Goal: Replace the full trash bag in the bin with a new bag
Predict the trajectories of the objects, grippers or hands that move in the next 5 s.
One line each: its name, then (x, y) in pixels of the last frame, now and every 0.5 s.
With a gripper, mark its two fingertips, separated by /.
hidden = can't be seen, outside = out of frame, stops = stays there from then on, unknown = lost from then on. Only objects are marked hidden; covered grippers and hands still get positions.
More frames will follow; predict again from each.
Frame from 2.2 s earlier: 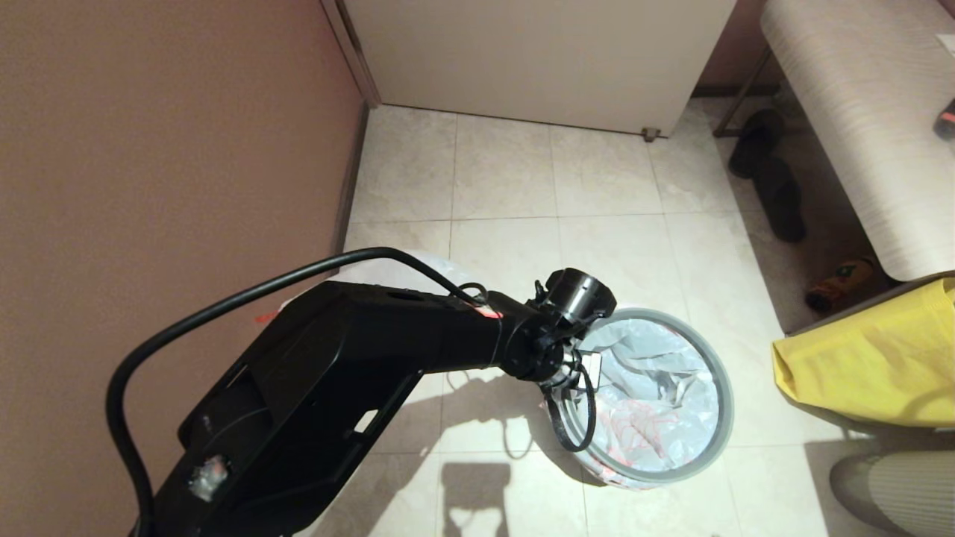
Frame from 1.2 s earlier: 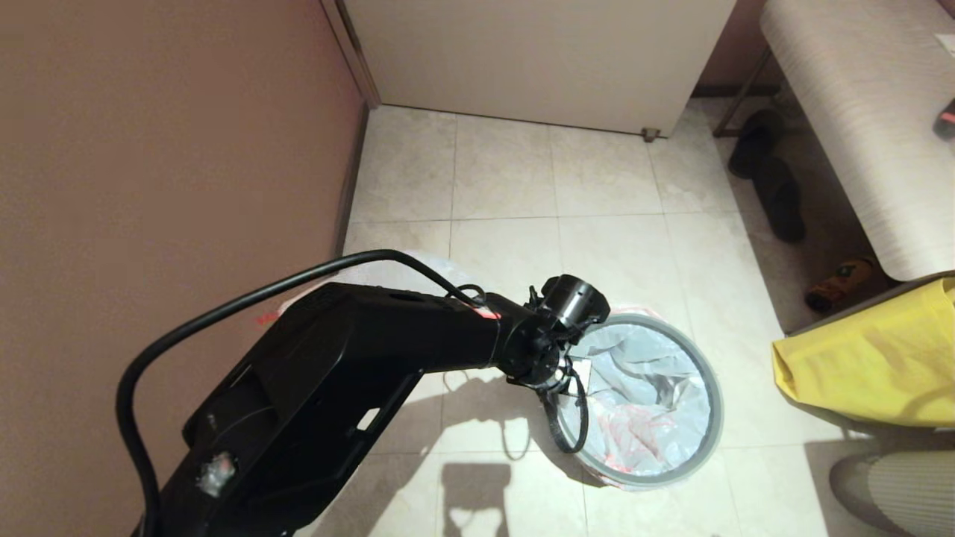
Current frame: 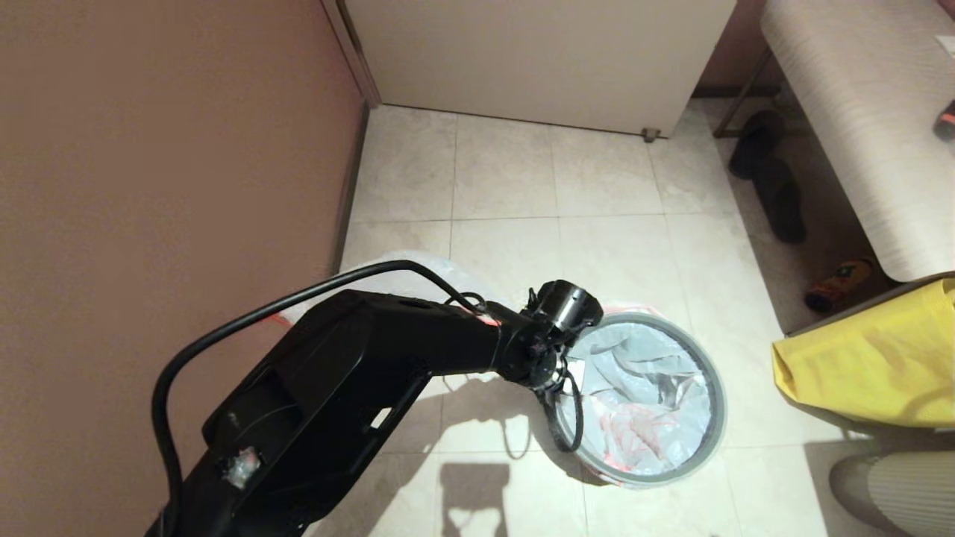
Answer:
robot's left gripper: (540, 372)/(562, 378) (536, 362)/(588, 374) (531, 342)/(565, 347) (561, 351)/(562, 351) (572, 371)/(573, 371) (581, 370)/(582, 370) (571, 375)/(572, 375) (571, 390)/(572, 390) (575, 393)/(576, 393) (571, 389)/(572, 389) (560, 393)/(561, 393)
robot's right gripper: outside outside outside outside outside (857, 410)/(858, 410) (716, 424)/(717, 424) (702, 426)/(703, 426) (685, 421)/(686, 421) (677, 417)/(677, 417) (686, 407)/(686, 407)

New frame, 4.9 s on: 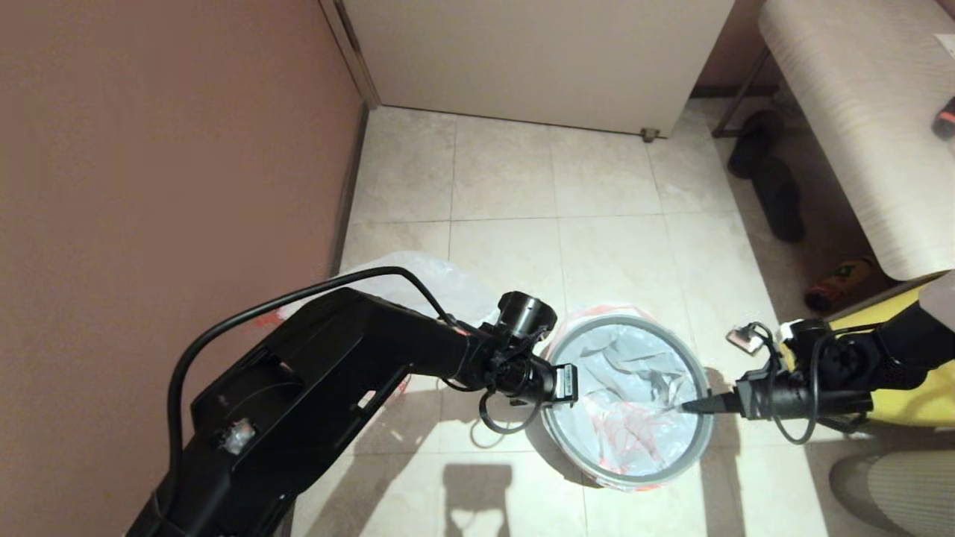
robot's left gripper: (561, 396)/(562, 395) (570, 360)/(571, 360) (497, 343)/(498, 343) (330, 234)/(332, 234) (42, 192)/(45, 191) outside outside outside outside outside outside
robot's right gripper: (685, 409)/(685, 409) (718, 401)/(719, 401) (797, 410)/(797, 409) (892, 369)/(894, 369) outside outside outside outside outside outside outside

